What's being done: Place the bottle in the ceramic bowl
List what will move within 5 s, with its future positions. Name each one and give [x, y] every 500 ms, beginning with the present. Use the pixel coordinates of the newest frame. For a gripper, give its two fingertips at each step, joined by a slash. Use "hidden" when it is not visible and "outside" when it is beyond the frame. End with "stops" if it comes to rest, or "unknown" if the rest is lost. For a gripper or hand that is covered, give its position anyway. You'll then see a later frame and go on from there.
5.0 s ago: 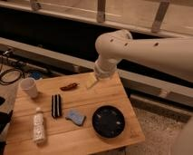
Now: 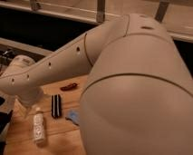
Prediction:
robot's right gripper: [26, 116]/[47, 97] [25, 120]/[45, 100] [23, 123]/[42, 102] [22, 128]/[40, 106] [22, 130]/[39, 109] [22, 134]/[38, 111] [21, 134]/[36, 112] [26, 126]/[42, 108] [24, 127]/[44, 111] [25, 129]/[42, 112] [26, 130]/[43, 113]

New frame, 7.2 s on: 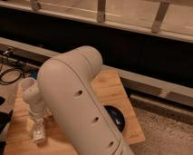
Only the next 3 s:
plastic bottle with white label: [39, 127] [39, 127] [37, 126] [41, 119] [47, 109] [52, 100] [55, 95]
robot's right gripper: [30, 133]/[46, 117] [29, 133]/[45, 117] [32, 130]/[42, 120] [33, 121]/[34, 120] [35, 109]/[36, 108] [48, 92]/[49, 91] [53, 90]/[54, 89]

